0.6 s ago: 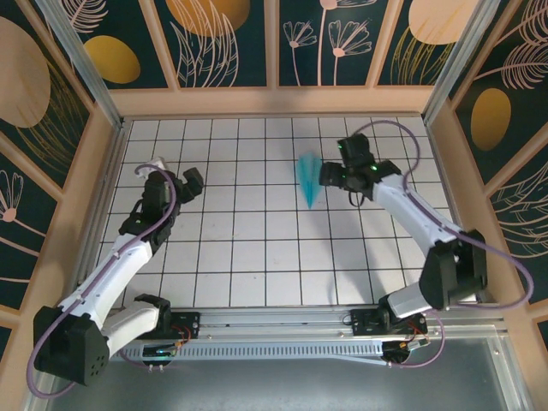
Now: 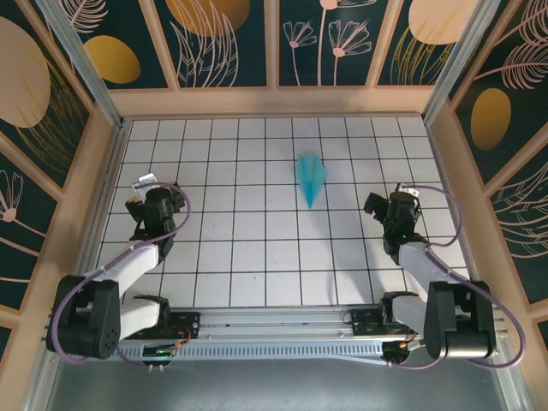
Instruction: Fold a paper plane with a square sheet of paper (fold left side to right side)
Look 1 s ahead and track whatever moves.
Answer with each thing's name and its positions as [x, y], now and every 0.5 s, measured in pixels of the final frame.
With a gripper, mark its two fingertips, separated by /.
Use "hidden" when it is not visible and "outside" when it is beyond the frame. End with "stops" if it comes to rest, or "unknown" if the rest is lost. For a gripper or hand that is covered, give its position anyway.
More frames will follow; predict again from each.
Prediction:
robot's right gripper: [376, 197]/[404, 209] [374, 184]/[403, 191] [374, 184]/[403, 190]

